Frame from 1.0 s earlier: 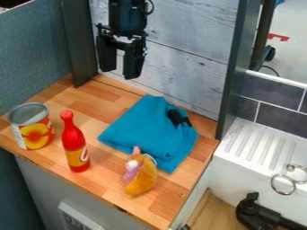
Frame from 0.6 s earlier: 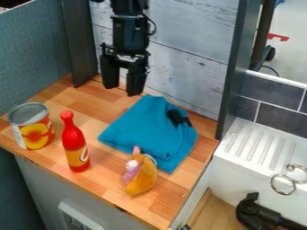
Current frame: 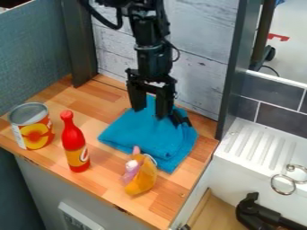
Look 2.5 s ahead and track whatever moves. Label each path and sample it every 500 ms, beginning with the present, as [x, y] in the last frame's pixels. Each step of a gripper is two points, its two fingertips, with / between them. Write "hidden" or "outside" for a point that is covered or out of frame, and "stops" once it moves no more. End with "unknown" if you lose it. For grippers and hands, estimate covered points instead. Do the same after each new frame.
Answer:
folded blue cloth: [151, 132] [151, 132] [145, 129] [130, 123] [114, 117] [99, 111]
black robot gripper: [139, 110]/[162, 118] [137, 124]/[160, 134] [130, 132]/[153, 141] [112, 124]/[136, 132] [94, 116]/[119, 124] [77, 108]/[102, 117]

